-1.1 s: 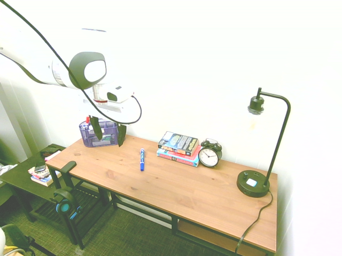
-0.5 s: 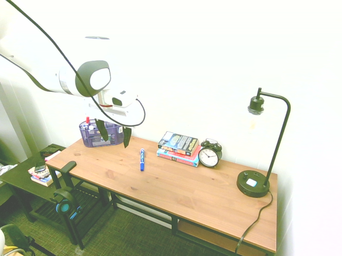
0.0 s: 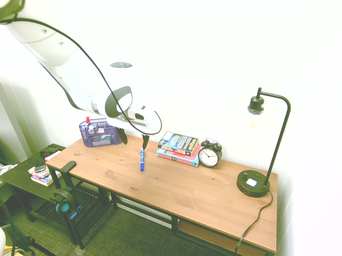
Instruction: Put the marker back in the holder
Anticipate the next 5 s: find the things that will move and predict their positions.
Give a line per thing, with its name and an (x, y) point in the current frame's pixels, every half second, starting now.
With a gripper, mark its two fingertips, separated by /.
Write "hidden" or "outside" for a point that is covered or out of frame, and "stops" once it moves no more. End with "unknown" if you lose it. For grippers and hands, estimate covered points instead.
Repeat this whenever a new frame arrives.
blue marker: (142, 159) (142, 159) (142, 159) (142, 159) (142, 159) (143, 159) (122, 132) (105, 114) (98, 111) (100, 118) (107, 119)
gripper: (146, 149)/(129, 144) (149, 159)/(131, 155) (150, 163)/(133, 160) (149, 166)/(134, 163) (148, 166)/(139, 164) (143, 165)/(141, 165) (119, 135)/(118, 135) (97, 108)/(96, 107) (90, 107)/(90, 106) (97, 114)/(97, 113) (102, 118)/(102, 117)

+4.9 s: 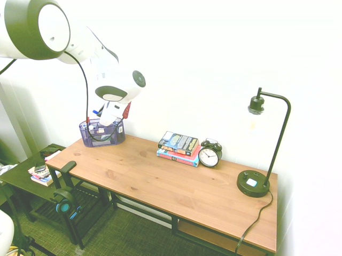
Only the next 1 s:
blue marker: (106, 118) (110, 120) (114, 124)
gripper: (100, 117)/(101, 116) (105, 119)/(106, 117) (110, 118)/(110, 116)

